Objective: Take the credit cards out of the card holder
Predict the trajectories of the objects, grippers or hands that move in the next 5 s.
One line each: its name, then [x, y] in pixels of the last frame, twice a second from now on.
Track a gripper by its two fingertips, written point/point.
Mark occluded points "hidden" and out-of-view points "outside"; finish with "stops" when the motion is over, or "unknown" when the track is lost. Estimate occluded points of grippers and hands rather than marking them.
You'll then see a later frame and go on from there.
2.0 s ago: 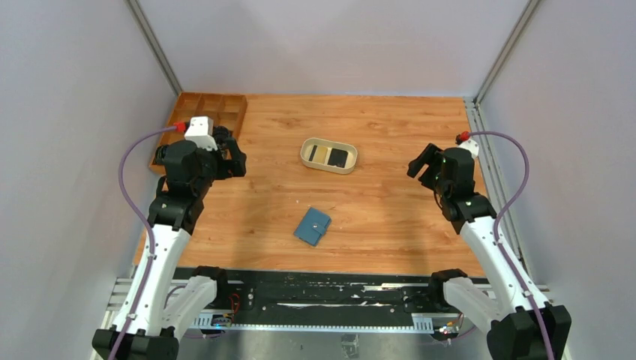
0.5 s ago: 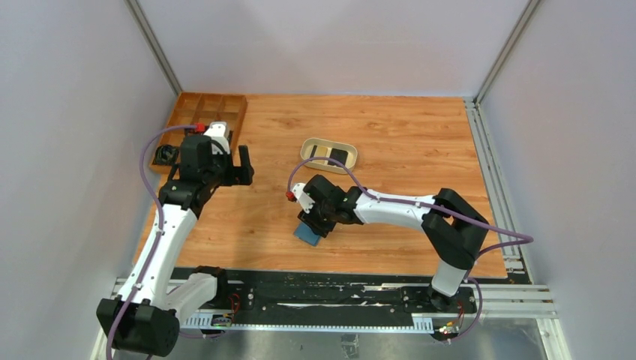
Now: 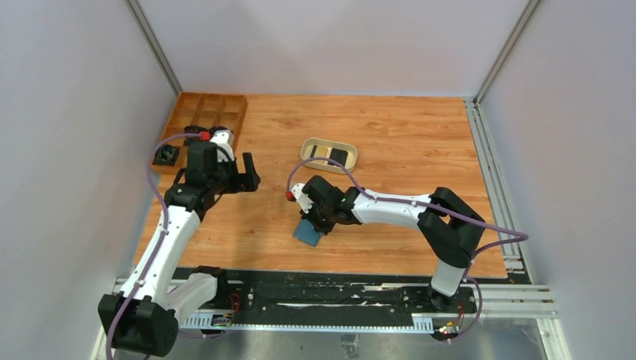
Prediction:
blue card holder: [312, 227] [313, 228] [326, 225] [335, 220] [337, 221] stops
robot's left gripper: [233, 180]/[260, 178] [267, 208]/[291, 206] [279, 205]/[302, 203] [284, 207]/[307, 205] [296, 204]/[319, 204] [315, 210]/[327, 210] [318, 216]/[326, 215] [321, 216]/[324, 215] stops
robot's right gripper: [317, 229]/[317, 229] [316, 224]/[316, 224] [318, 210]/[318, 210] [351, 217]/[351, 217] [367, 219]/[367, 219] [365, 220]/[365, 220] [365, 221]/[365, 221] [365, 221]/[365, 221] [364, 221]/[364, 221] [364, 221]/[364, 221] [358, 202]/[376, 194]

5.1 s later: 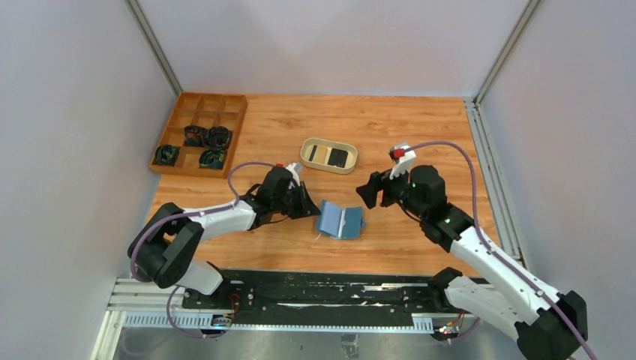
blue card holder: [341, 221] [337, 220] [335, 221] [334, 221] [333, 221] [328, 221] [324, 221] [320, 223] stops
black credit card: hidden hidden hidden hidden hidden [322, 219] [318, 219] [312, 221] [310, 222] stops
robot's left gripper: [321, 212]/[321, 212] [318, 211]/[318, 211] [316, 213]/[316, 213] [315, 211]/[315, 211] [313, 212]/[313, 212] [310, 210]/[310, 210] [303, 214]/[303, 214] [298, 218]/[298, 218] [295, 219]/[295, 219] stops
robot's right gripper: [357, 189]/[376, 181] [332, 206]/[351, 198] [317, 205]/[336, 196] [319, 210]/[337, 202] [327, 214]/[345, 205] [346, 222]/[365, 211] [321, 228]/[337, 213] [316, 223]/[331, 214] [311, 228]/[326, 222] [306, 226]/[318, 225] [306, 226]/[315, 227]

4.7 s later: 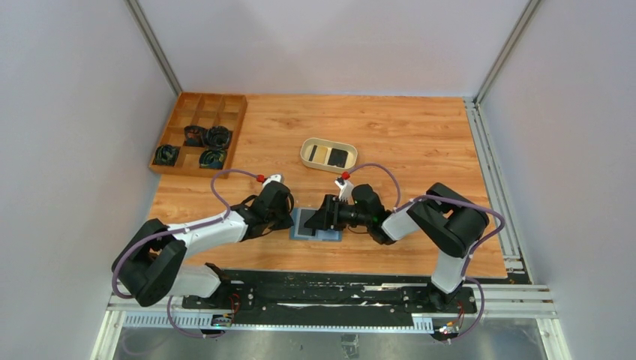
black credit card: [306, 223] [306, 223] [305, 223] [303, 224] [302, 223] [301, 223] [303, 223] [305, 223] [308, 223] [323, 223] [328, 181]
robot's right gripper: [305, 225]/[315, 225] [307, 226]/[313, 228] [308, 225]/[311, 227] [304, 223]/[309, 226] [301, 222]/[306, 225] [299, 221]/[304, 224] [303, 223]/[308, 225] [310, 224]/[313, 226] [313, 225]/[313, 225] [328, 226]/[328, 226] [334, 192]/[334, 192]

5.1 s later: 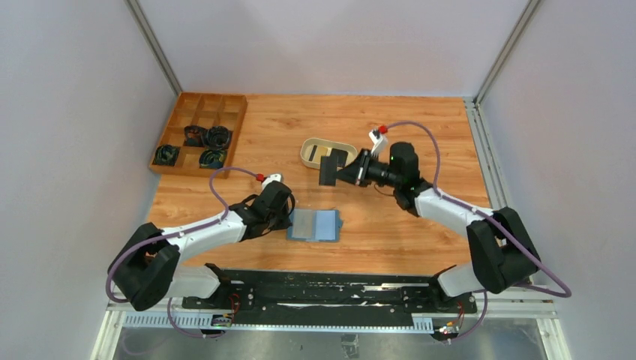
black credit card: [328, 171] [333, 141] [336, 153] [339, 156] [339, 158] [340, 159] hidden [340, 159] stops
robot's right gripper: [334, 175]/[334, 175] [338, 143]/[338, 143] [339, 155]/[339, 155] [345, 160]/[345, 160] [345, 159]/[348, 161] [344, 141]/[353, 146] [312, 202]/[330, 196] [299, 220]/[318, 213] [293, 223]/[313, 215] [303, 224]/[324, 215] [326, 218]/[348, 209]

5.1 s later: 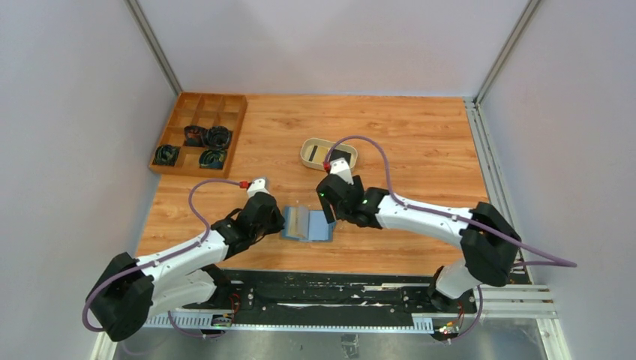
robot's left gripper: [284, 218]/[284, 218] [281, 223]/[281, 223] [280, 220]/[280, 220] [281, 215]/[281, 215] [278, 227]/[295, 223] [288, 226]/[300, 220] [292, 229]/[298, 222] [281, 225]/[288, 217] [281, 229]/[289, 221] [299, 220]/[302, 216] [302, 219]/[304, 214]
robot's right gripper: [331, 210]/[354, 202] [298, 210]/[318, 201] [288, 221]/[307, 211] [300, 225]/[319, 214] stops

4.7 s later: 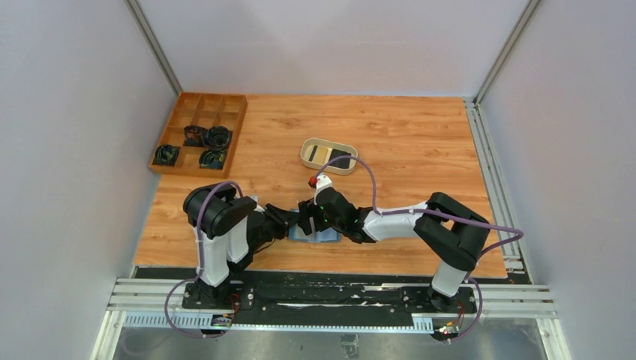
blue card holder: [314, 226] [313, 227] [311, 227] [310, 228] [310, 228] [310, 228] [310, 228] [307, 229] [301, 231] stops
robot's left gripper: [302, 220]/[304, 216] [302, 219]/[304, 213] [291, 217]/[297, 211] [276, 227]/[284, 219] [284, 225]/[288, 219] [285, 225]/[289, 220] [288, 223]/[288, 223] [286, 224]/[286, 224] [279, 227]/[279, 227] stops
robot's right gripper: [299, 224]/[317, 216] [299, 225]/[316, 216] [297, 226]/[315, 217] [294, 225]/[311, 216] [294, 225]/[311, 216] [294, 225]/[311, 216] [294, 225]/[311, 216] [298, 231]/[316, 219] [310, 228]/[329, 216] [289, 230]/[307, 215] [283, 242]/[300, 226]

